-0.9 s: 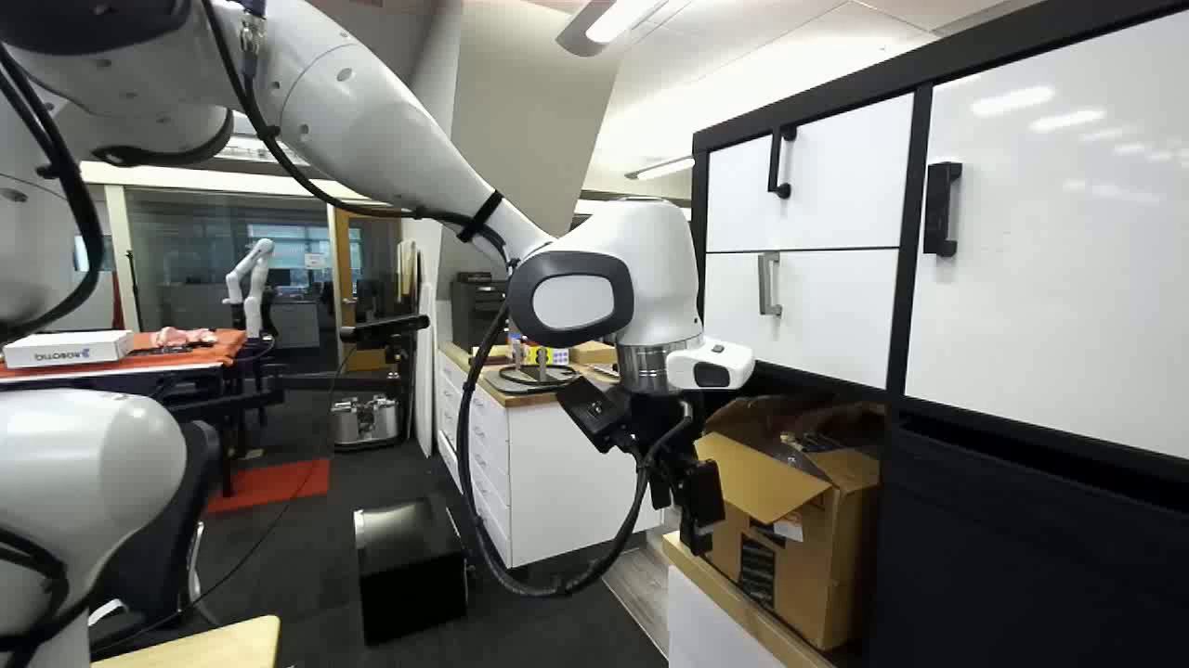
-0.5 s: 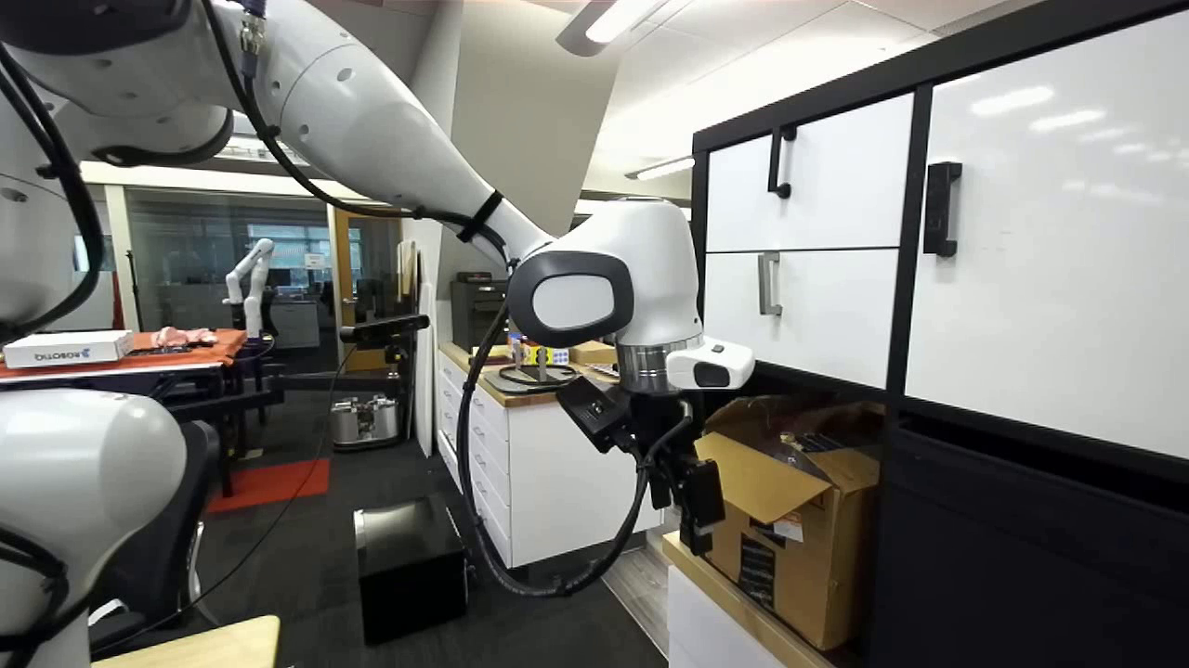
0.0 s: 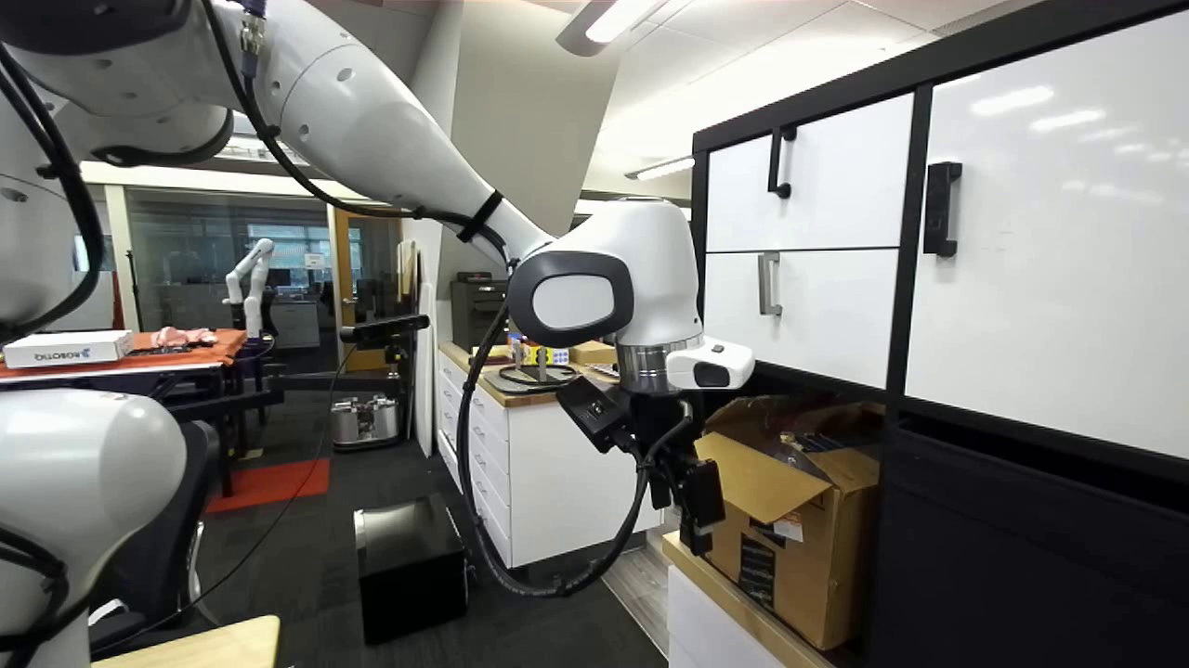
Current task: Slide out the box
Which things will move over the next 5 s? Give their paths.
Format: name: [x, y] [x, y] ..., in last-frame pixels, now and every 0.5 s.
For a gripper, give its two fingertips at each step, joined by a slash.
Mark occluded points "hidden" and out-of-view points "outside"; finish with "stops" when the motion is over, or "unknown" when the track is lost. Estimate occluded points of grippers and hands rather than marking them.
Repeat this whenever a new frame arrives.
gripper: [701, 552]/[664, 511] [701, 552]/[664, 511] [701, 552]/[664, 511] [689, 534]/[655, 496] [692, 487]/[657, 459] [705, 445]/[660, 432] [714, 430]/[664, 419] [720, 426]/[662, 425] [736, 424]/[678, 434] [756, 438]/[698, 452] [767, 459]/[711, 473]

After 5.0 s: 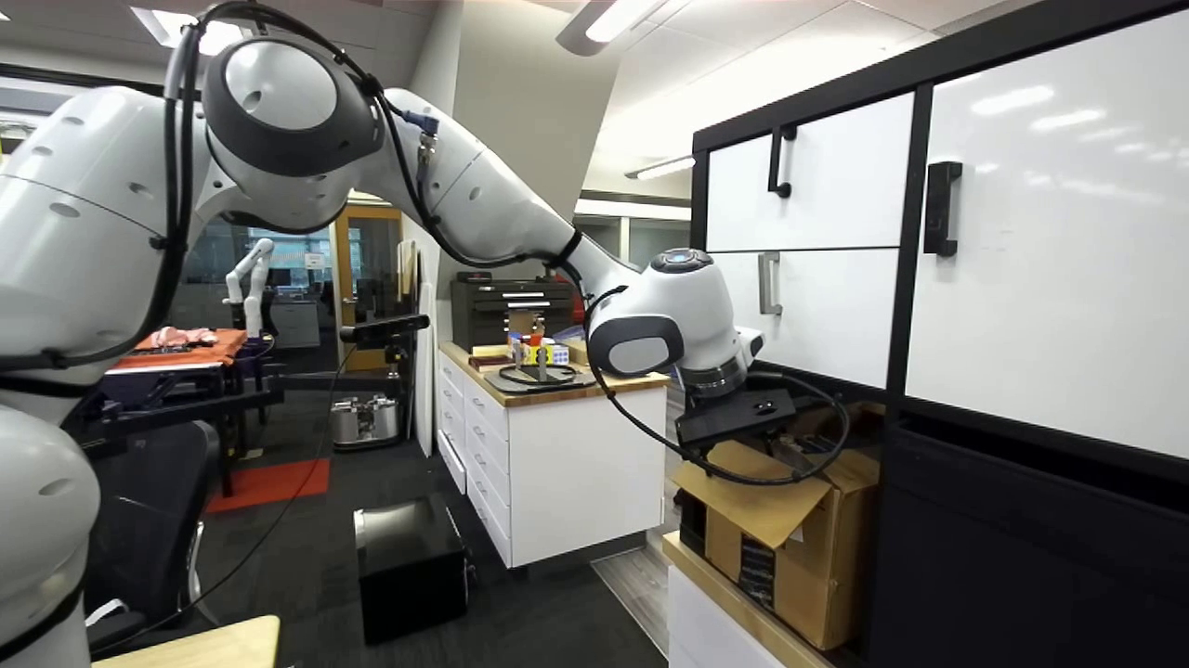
brown cardboard box: [791, 514] [791, 514] [791, 514] [788, 519] [776, 529] [763, 539] [750, 545] [742, 547] stops
gripper: [767, 459]/[711, 473] [764, 463]/[733, 472] [760, 465]/[745, 470] [754, 469]/[740, 473] [730, 480]/[715, 483] [700, 492]/[684, 494] [674, 504]/[657, 506] [654, 512]/[637, 514] [656, 504]/[627, 505] [666, 495]/[612, 486] [676, 463]/[622, 449]

